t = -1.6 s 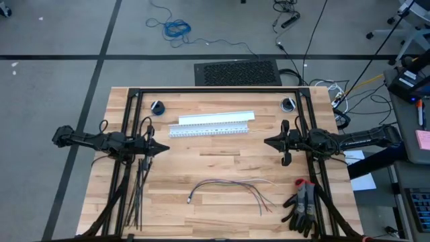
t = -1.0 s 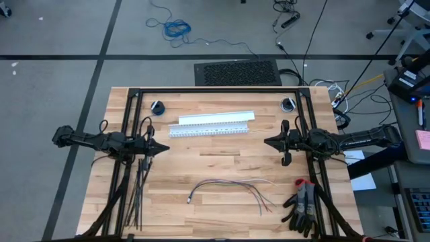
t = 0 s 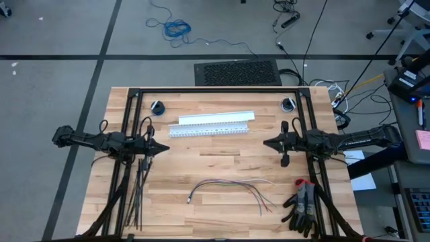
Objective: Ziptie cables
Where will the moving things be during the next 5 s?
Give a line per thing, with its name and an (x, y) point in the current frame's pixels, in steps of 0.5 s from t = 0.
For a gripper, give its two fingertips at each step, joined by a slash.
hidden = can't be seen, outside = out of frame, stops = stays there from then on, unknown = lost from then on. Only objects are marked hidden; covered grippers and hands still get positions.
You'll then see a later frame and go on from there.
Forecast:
robot's left gripper: (170, 149)/(170, 149) (170, 149)/(170, 149) (163, 140)/(163, 140) (165, 133)/(165, 133) (167, 135)/(167, 135) (180, 136)/(180, 136) (179, 149)/(179, 149) (175, 152)/(175, 152) (174, 168)/(174, 168) (159, 167)/(159, 167) (156, 156)/(158, 157)
robot's right gripper: (264, 143)/(264, 142) (267, 136)/(267, 135) (261, 138)/(262, 137) (264, 126)/(264, 125) (259, 143)/(259, 142) (235, 144)/(235, 143) (230, 144)/(230, 144) (233, 153)/(233, 153) (233, 159)/(233, 159) (233, 155)/(233, 155) (233, 152)/(233, 152)

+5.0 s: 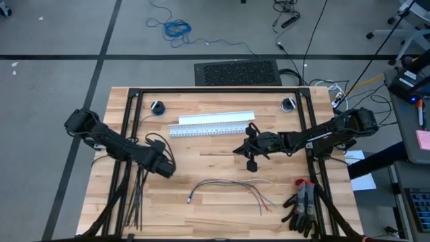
black zip tie: (137, 191) (137, 191) (137, 191) (139, 190) (145, 187) (172, 173) (199, 161) (206, 172) (210, 178) (201, 184) (197, 186)
robot's left gripper: (156, 156)/(158, 157) (146, 157)/(153, 160) (150, 157)/(154, 160) (153, 159)/(154, 159) (151, 154)/(152, 154) (183, 138)/(184, 139) (209, 140)/(209, 141) (213, 161)/(213, 162) (207, 174)/(207, 174) (203, 177)/(203, 178) (201, 180)/(201, 180)
robot's right gripper: (233, 152)/(233, 152) (233, 152)/(233, 152) (233, 152)/(233, 152) (233, 152)/(233, 152) (233, 152)/(233, 151) (232, 158)/(232, 158) (242, 178)/(242, 178) (249, 174)/(249, 174) (238, 178)/(237, 177) (221, 183)/(216, 179) (216, 187)/(212, 183)

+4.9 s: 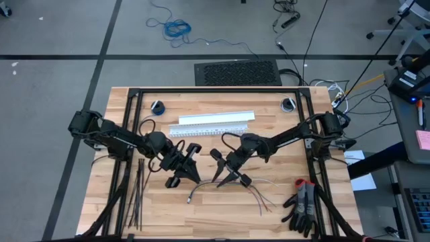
black zip tie: (197, 187) (200, 185) (202, 183) (200, 189) (199, 195) (202, 199) (199, 201) (199, 193) (206, 181) (214, 166) (209, 165)
robot's left gripper: (200, 181)/(199, 182) (202, 180)/(202, 180) (205, 176)/(205, 177) (202, 184)/(202, 184) (197, 188)/(197, 189) (200, 191)/(199, 192) (199, 192)/(199, 192) (200, 193)/(200, 194) (214, 173)/(214, 173) (219, 150)/(219, 151) (213, 137)/(213, 137)
robot's right gripper: (217, 187)/(213, 183) (215, 187)/(211, 183) (212, 185)/(208, 180) (214, 186)/(210, 182) (208, 188)/(204, 184) (207, 191)/(205, 190) (208, 192)/(206, 190) (215, 193)/(213, 191) (208, 179)/(206, 177) (211, 159)/(211, 157) (216, 146)/(217, 143)

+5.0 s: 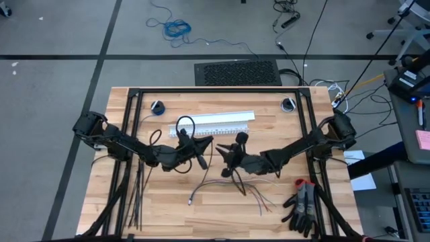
black zip tie: (209, 165) (211, 168) (216, 172) (216, 173) (216, 171) (214, 170) (229, 179) (248, 189) (262, 197) (259, 195) (252, 191)
robot's left gripper: (213, 137)/(213, 137) (216, 145)/(216, 145) (216, 145)/(216, 145) (216, 145)/(216, 145) (216, 143)/(216, 144) (216, 142)/(216, 143) (214, 149)/(215, 153) (224, 174)/(222, 180) (239, 181)/(235, 186) (239, 172)/(236, 177) (233, 178)/(230, 182)
robot's right gripper: (216, 146)/(217, 143) (208, 154)/(208, 151) (215, 147)/(216, 144) (218, 150)/(218, 147) (214, 155)/(214, 152) (214, 156)/(214, 156) (225, 167)/(225, 167) (255, 192)/(255, 192) (258, 193)/(258, 193) (252, 190)/(252, 190) (247, 185)/(247, 185)

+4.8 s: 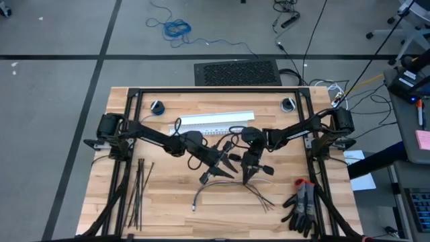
black zip tie: (256, 193) (247, 188) (237, 177) (226, 148) (229, 141) (228, 141) (228, 140) (228, 139) (227, 137) (225, 137) (222, 137)
robot's left gripper: (237, 173)/(234, 178) (232, 180)/(228, 184) (238, 161)/(236, 166) (215, 143)/(217, 147) (223, 135)/(225, 139) (225, 129)/(228, 133) (224, 126)/(227, 130) (228, 124)/(230, 128) (230, 127)/(230, 127) (228, 131)/(228, 131) (225, 163)/(225, 163)
robot's right gripper: (244, 184)/(244, 184) (235, 179)/(235, 179) (222, 167)/(222, 167) (223, 136)/(223, 136) (232, 130)/(232, 130) (230, 131)/(230, 131) (230, 131)/(230, 131) (228, 130)/(228, 130) (229, 130)/(229, 130) (227, 144)/(229, 140) (243, 173)/(242, 168)

